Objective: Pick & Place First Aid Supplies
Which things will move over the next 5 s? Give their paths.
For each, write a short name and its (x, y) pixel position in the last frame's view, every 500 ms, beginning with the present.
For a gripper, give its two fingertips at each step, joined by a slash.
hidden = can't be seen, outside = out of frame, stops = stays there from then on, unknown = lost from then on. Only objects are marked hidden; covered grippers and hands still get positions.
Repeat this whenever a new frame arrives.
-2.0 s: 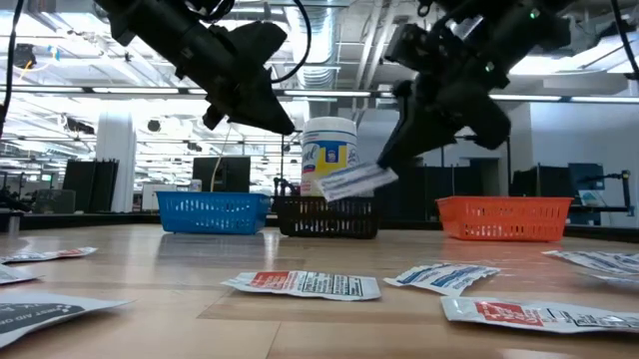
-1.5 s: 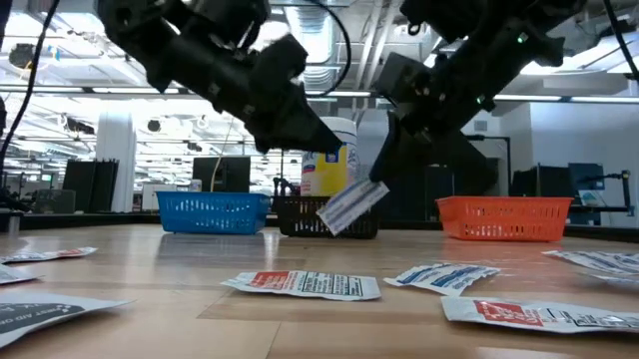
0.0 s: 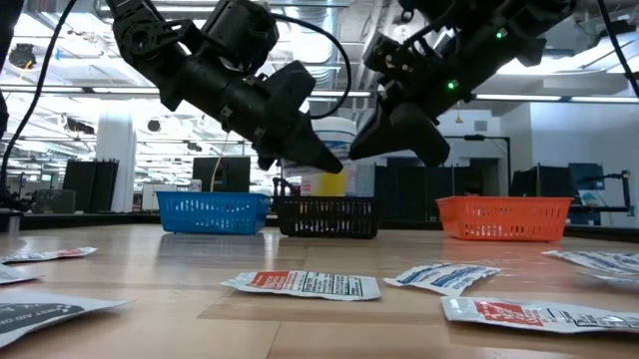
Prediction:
blue and white bandage packet: (316, 162) (282, 129) (249, 155) hidden hidden hidden hidden hidden hidden hidden hidden
red and white ointment packet: (304, 285) (304, 285) (304, 285) (304, 285) (304, 285) (304, 285) (304, 285) (304, 285) (313, 278) (337, 266) (373, 247)
robot's left gripper: (340, 169)/(340, 169) (313, 141)/(313, 141) (251, 150)/(254, 151) (257, 147)/(266, 149) (275, 121)/(278, 117) (276, 160)/(276, 157) (286, 156)/(287, 153) (289, 151)/(291, 148) (291, 143)/(294, 142) stops
robot's right gripper: (351, 155)/(351, 151) (361, 170)/(361, 161) (350, 159)/(350, 152) (344, 155)/(341, 151) (345, 144)/(338, 146) (372, 103)/(352, 114) (367, 172)/(330, 178) (346, 210)/(293, 220) (315, 267)/(276, 263) (339, 270)/(320, 264) (381, 275)/(372, 270)

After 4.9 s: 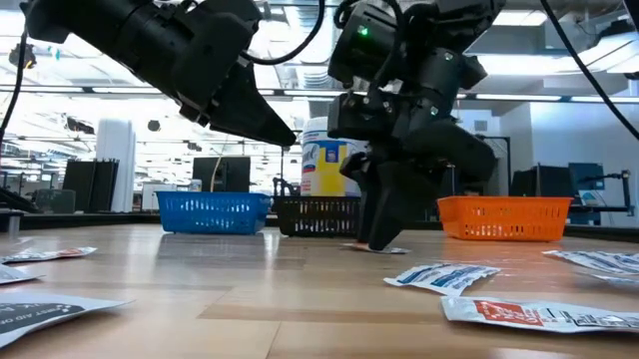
red and white ointment packet: (375, 248) (380, 233) (442, 193) (487, 182) hidden hidden hidden hidden hidden hidden hidden
robot's right gripper: (380, 264)/(370, 260) (377, 245)/(376, 245) (437, 175)/(436, 175) (489, 187)/(490, 186) (476, 160)/(477, 158) (482, 132)/(478, 132) (523, 168)/(512, 170) (525, 173)/(513, 175) (531, 172)/(518, 175) (569, 184)/(551, 189) (583, 224)/(563, 227)

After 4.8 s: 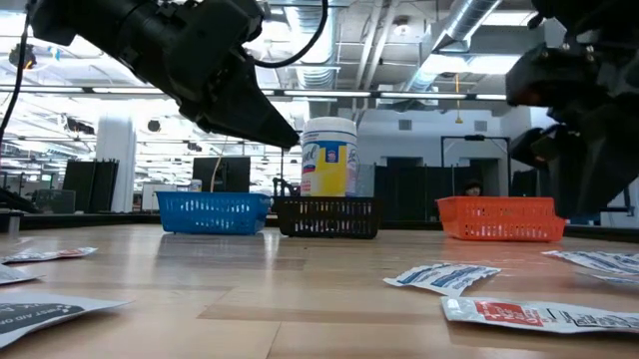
blue and white bandage packet: (599, 261) (600, 262) (594, 260) (546, 233) (473, 192) (399, 150) (373, 140) (359, 138) (345, 136) (340, 133) (337, 131)
robot's left gripper: (295, 142)/(298, 140) (296, 143)/(299, 141) (296, 143)/(299, 141) (296, 143)/(299, 141) (311, 128)/(315, 125) (339, 130)/(343, 124) (341, 126)/(345, 120) (341, 126)/(345, 120) (339, 131)/(343, 125) stops
robot's right gripper: (581, 213)/(560, 216) (574, 235)/(555, 235) (581, 270)/(562, 268) (550, 256)/(549, 256) (442, 173)/(441, 172) (390, 112)/(390, 112) (371, 120)/(371, 120) (350, 140)/(350, 140) (359, 103)/(359, 103) stops

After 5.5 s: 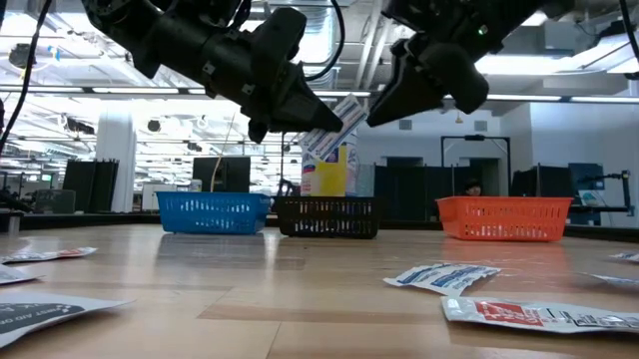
blue and white bandage packet: (333, 128) (293, 137) (249, 139) hidden hidden hidden hidden hidden hidden hidden hidden
red and white ointment packet: (48, 255) (48, 255) (48, 255) (48, 255) (48, 255) (48, 255) (48, 255) (48, 255) (48, 255) (51, 253) (70, 251)
robot's left gripper: (341, 128)/(341, 128) (314, 138)/(314, 138) (253, 136)/(253, 136) (240, 170)/(241, 171) (232, 175)/(233, 176) (265, 162)/(266, 162) (251, 147)/(252, 144) (132, 178)/(127, 166) (86, 244)/(76, 242) (96, 257)/(86, 255) (118, 256)/(115, 256)
robot's right gripper: (368, 124)/(367, 120) (390, 146)/(387, 141) (389, 146)/(387, 141) (390, 148)/(387, 144) (390, 149)/(386, 144) (390, 149)/(386, 144) (399, 170)/(394, 165) (396, 174)/(392, 169) (396, 175)/(392, 171) (396, 176)/(391, 171) (388, 170)/(384, 166)

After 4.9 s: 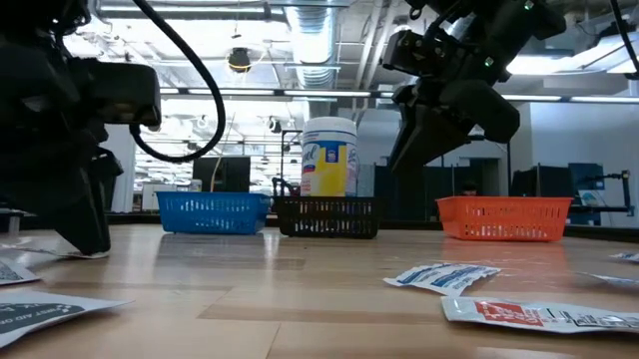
red and white ointment packet: (55, 252) (133, 245) (147, 250) (144, 250) (152, 247) (161, 245) (225, 192) (270, 141) (291, 108) (301, 107) (309, 106)
robot's left gripper: (110, 257)/(104, 257) (167, 242)/(167, 242) (193, 237)/(192, 237) (189, 241)/(174, 239) (168, 256)/(149, 261) (173, 260)/(169, 261) (241, 214)/(241, 214) (291, 133)/(291, 133) (302, 101)/(302, 101) (305, 108)/(305, 108) (308, 98)/(309, 98)
robot's right gripper: (394, 174)/(389, 170) (377, 161)/(374, 158) (378, 157)/(372, 159) (377, 158)/(371, 159) (378, 158)/(372, 160) (377, 158)/(371, 159) (374, 155)/(369, 156) (348, 125)/(345, 129) (325, 102)/(327, 111) (315, 97)/(319, 109) (314, 97)/(318, 110)

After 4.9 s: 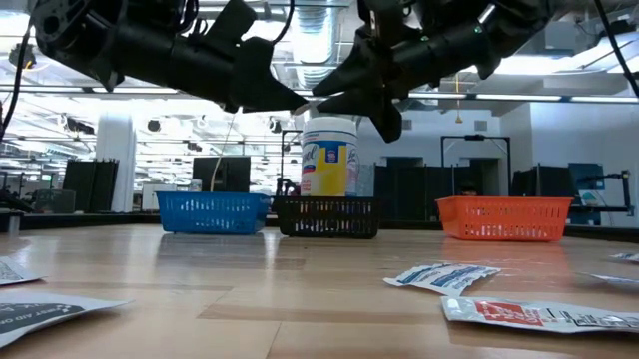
red and white ointment packet: (309, 107) (313, 106) (316, 112) (329, 135) (405, 152) (481, 170) (496, 137) (465, 53) (418, 30) (389, 45) (381, 54)
robot's left gripper: (307, 104)/(308, 104) (311, 97)/(311, 97) (313, 93)/(314, 93) (315, 90)/(318, 88) (314, 92)/(318, 90) (314, 92)/(318, 90) (316, 91)/(319, 88) (341, 38)/(341, 30) (353, 31)/(357, 19) (364, 51)/(368, 41) (364, 50)/(368, 42)
robot's right gripper: (314, 96)/(318, 109) (315, 102)/(318, 111) (316, 104)/(316, 104) (331, 127)/(331, 127) (456, 130)/(456, 130) (506, 157)/(506, 157) (492, 153)/(492, 153) (463, 38)/(463, 38) (417, 25)/(417, 25) (384, 55)/(384, 55) (380, 46)/(380, 46)

